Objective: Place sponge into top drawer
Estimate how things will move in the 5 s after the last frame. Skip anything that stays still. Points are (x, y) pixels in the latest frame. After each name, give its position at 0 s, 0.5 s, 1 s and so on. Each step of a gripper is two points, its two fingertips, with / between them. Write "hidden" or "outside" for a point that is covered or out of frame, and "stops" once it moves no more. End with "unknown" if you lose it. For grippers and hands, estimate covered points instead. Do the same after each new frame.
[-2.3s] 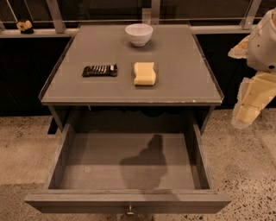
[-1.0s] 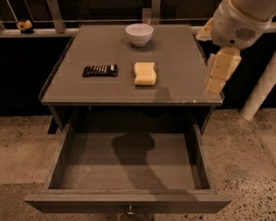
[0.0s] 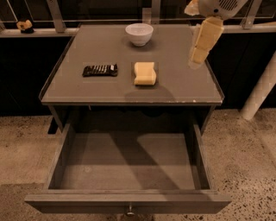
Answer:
robot gripper: (194, 66)/(186, 12) (178, 65)/(170, 18) (162, 64)/(154, 24) (150, 67)/(143, 30) (138, 70)/(132, 35) (137, 70)/(132, 36) (141, 73)/(139, 41) (143, 79)/(143, 48) (141, 87)/(141, 57) (138, 93)/(138, 63) (137, 92)/(138, 65)

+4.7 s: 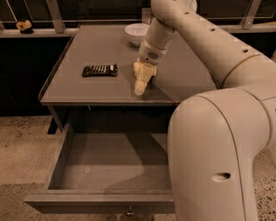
yellow sponge: (144, 74) (146, 75) (146, 76) (146, 76) (146, 76) (147, 80) (151, 88) (152, 99) (153, 112) (153, 136) (154, 151)
robot gripper: (138, 94)/(138, 63) (137, 92)/(138, 67) (136, 90)/(138, 70) (136, 89)/(138, 71) (136, 89)/(138, 71) (136, 90)/(139, 74) (138, 95)/(142, 81) (138, 105)/(142, 91) (137, 118)/(142, 104) (135, 140)/(141, 126) (135, 154)/(141, 141)

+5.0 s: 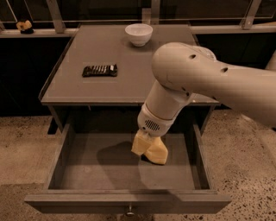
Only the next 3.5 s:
yellow sponge: (154, 151) (151, 166) (146, 181) (146, 182) (146, 182) (146, 182) (146, 183) (147, 188)
gray drawer: (129, 162) (129, 162) (129, 162) (129, 162) (129, 162) (129, 163) (129, 163) (129, 169)
robot gripper: (135, 154)/(141, 141) (134, 168)/(140, 156) (132, 186)/(138, 174) (131, 186)/(138, 175) (132, 186)/(138, 175) (130, 187)/(139, 174) (127, 189)/(141, 173) (122, 195)/(146, 168)

